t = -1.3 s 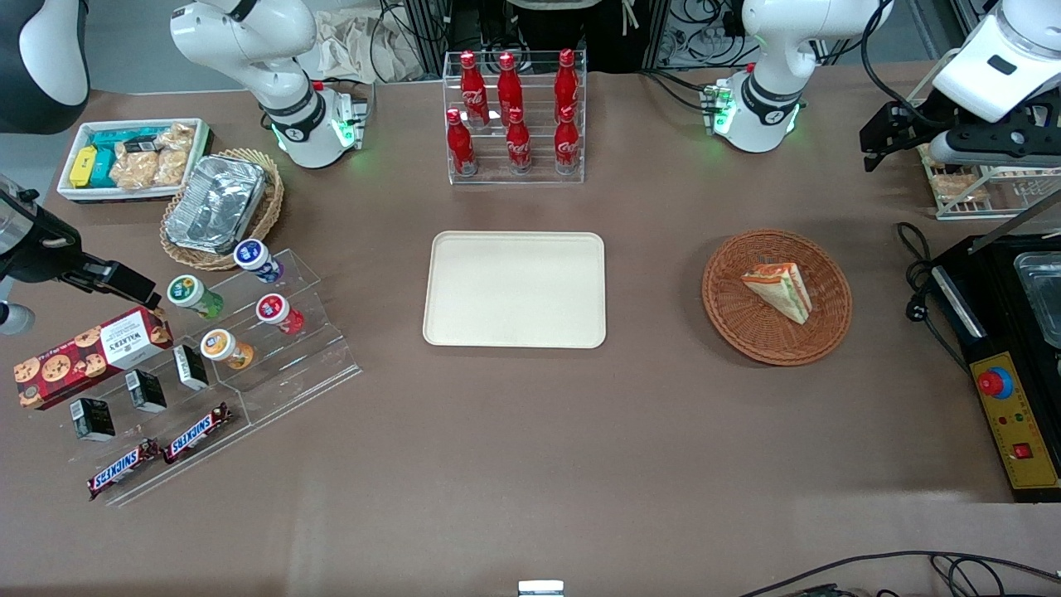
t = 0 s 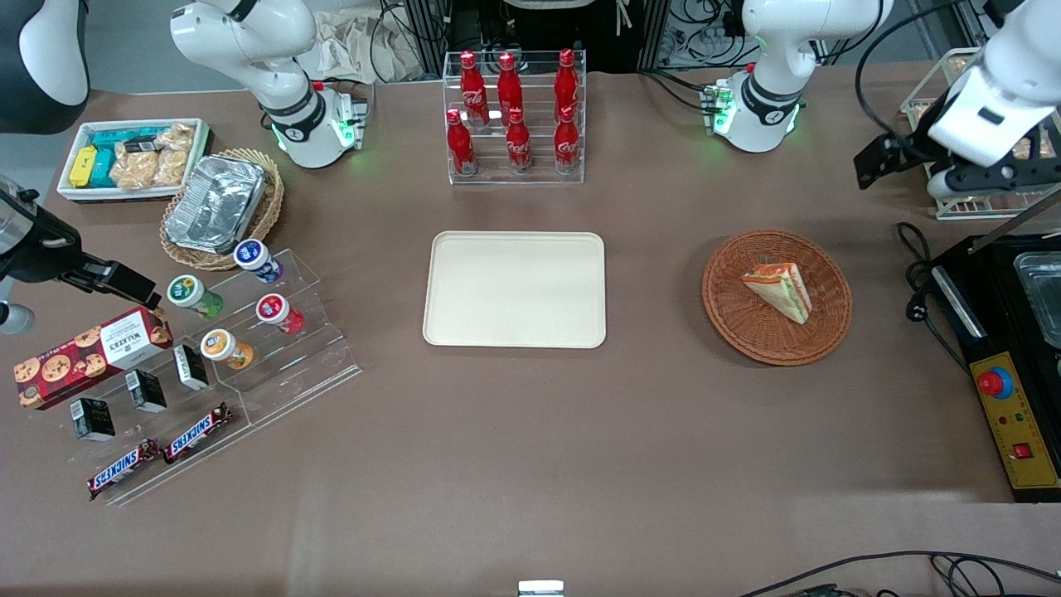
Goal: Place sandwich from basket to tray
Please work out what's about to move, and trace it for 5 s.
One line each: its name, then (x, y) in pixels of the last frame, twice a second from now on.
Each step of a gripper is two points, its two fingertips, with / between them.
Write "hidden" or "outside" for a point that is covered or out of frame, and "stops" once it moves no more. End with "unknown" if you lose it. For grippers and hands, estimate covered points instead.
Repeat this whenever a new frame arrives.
triangular sandwich: (781, 290) (781, 290) (781, 290) (781, 290) (781, 290) (781, 290) (787, 286) (809, 267) (812, 240) (747, 234) (675, 254)
gripper: (861, 185)/(926, 178) (828, 228)/(877, 208) (804, 262)/(843, 238) (785, 290)/(819, 265) (777, 289)/(808, 263) (772, 297)/(800, 271) (776, 292)/(789, 280) (806, 264)/(813, 258) (806, 226)/(816, 222) (730, 209)/(740, 207) (647, 229)/(657, 228)

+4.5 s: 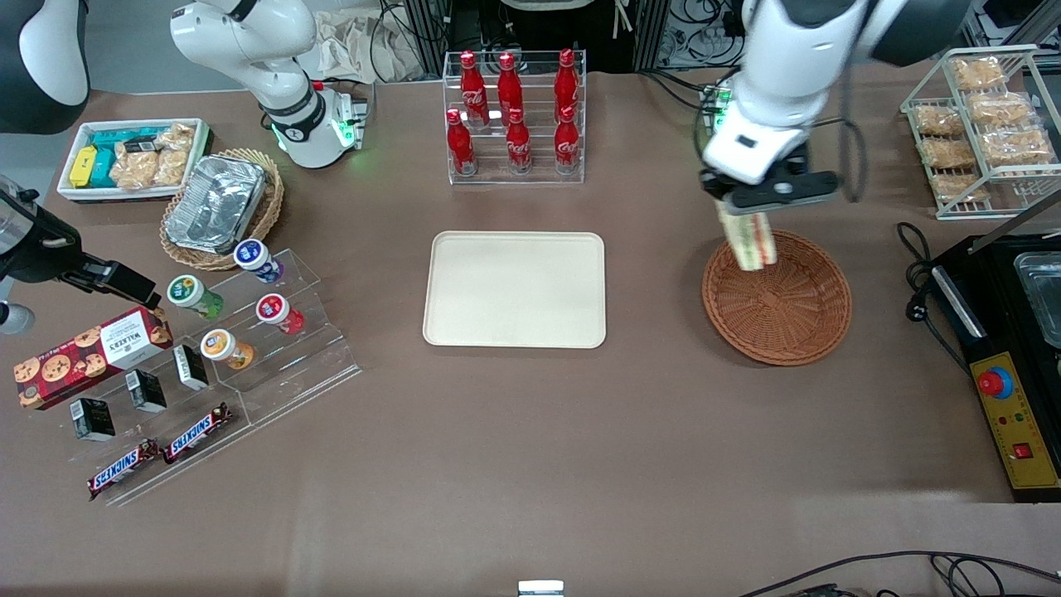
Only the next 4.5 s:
triangular sandwich: (748, 234) (676, 254) (618, 271) (597, 279) (583, 289) (579, 295) stops
gripper: (731, 209)/(742, 207) (648, 229)/(658, 228) (603, 251)/(612, 250) (581, 261)/(589, 260) (571, 272)/(579, 271) (568, 283)/(579, 282) (557, 286)/(590, 283) (593, 285)/(639, 275) (686, 285)/(740, 274) (791, 254)/(853, 247)

